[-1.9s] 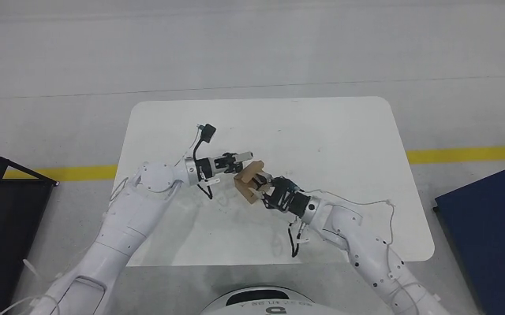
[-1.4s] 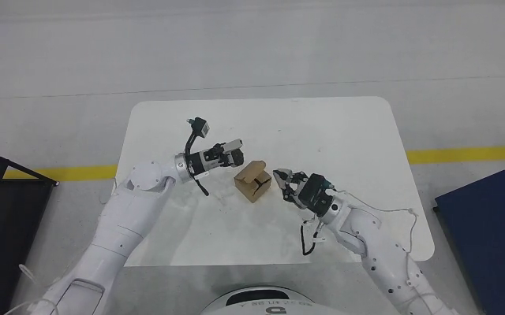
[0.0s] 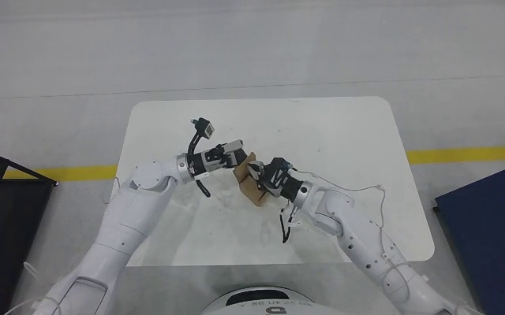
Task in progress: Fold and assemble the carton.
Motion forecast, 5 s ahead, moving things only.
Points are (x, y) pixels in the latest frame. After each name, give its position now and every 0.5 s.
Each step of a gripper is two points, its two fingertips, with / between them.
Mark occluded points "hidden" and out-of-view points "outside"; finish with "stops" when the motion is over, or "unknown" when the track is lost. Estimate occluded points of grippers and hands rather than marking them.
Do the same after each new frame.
robot's left gripper: (247, 157)/(242, 143) (246, 157)/(243, 145) (244, 155)/(237, 140) (251, 163)/(248, 150) (247, 166)/(253, 158) (222, 167)/(236, 168) (231, 174)/(251, 178) (232, 175)/(253, 181) stops
robot's right gripper: (246, 166)/(246, 165) (244, 166)/(244, 166) (255, 171)/(255, 170) (266, 186)/(267, 186) (267, 184)/(267, 184) (269, 183)/(270, 183) (269, 187)/(271, 183) (274, 185)/(281, 174) (269, 185)/(278, 171) (266, 183)/(279, 166) (264, 184)/(276, 167)

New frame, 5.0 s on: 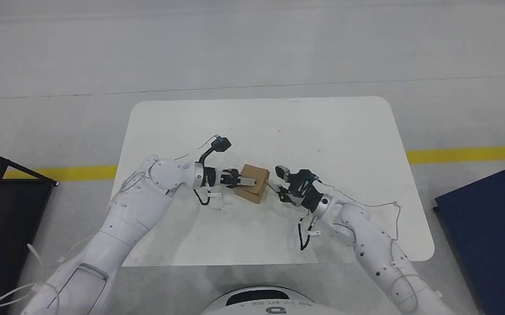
robot's right gripper: (264, 184)/(276, 167) (261, 189)/(278, 164) (257, 191)/(274, 165) (255, 193)/(272, 167) (254, 197)/(271, 168) (259, 196)/(275, 169) (257, 199)/(272, 171) stops

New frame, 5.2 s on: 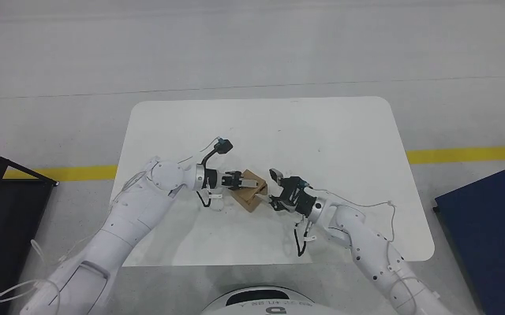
brown cardboard carton: (249, 191) (250, 191) (250, 192) (251, 192) (250, 193) (250, 194) (250, 193) (250, 193) (250, 193) (249, 190) (244, 176)
robot's left gripper: (240, 180)/(258, 185) (239, 180)/(258, 185) (239, 181)/(258, 187) (240, 181)/(258, 186) (239, 182)/(258, 187) (239, 181)/(257, 187) (240, 178)/(258, 183) (226, 162)/(239, 165) (215, 160)/(225, 164) (197, 158)/(204, 162) (201, 167)/(207, 172)
robot's right gripper: (254, 197)/(270, 169) (254, 197)/(270, 170) (257, 200)/(273, 171) (268, 191)/(285, 165) (265, 189)/(285, 162) (261, 192)/(285, 160) (263, 191)/(284, 162) (264, 180)/(269, 172) (268, 190)/(268, 189) (249, 224)/(249, 224) (225, 200)/(225, 200)

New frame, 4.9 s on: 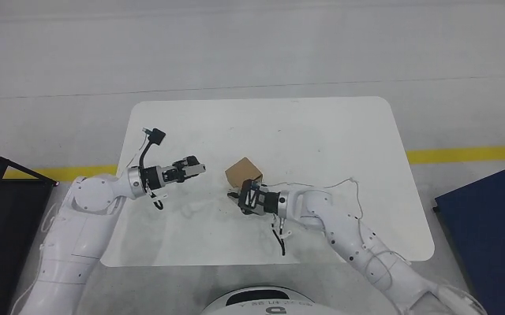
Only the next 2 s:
robot's left gripper: (199, 164)/(205, 169) (220, 189)/(233, 193) (239, 169)/(255, 170) (214, 154)/(225, 153) (202, 153)/(211, 154)
robot's right gripper: (226, 196)/(227, 196) (274, 171)/(274, 171) (280, 167)/(280, 167) (274, 163)/(274, 163) (269, 161)/(269, 160)

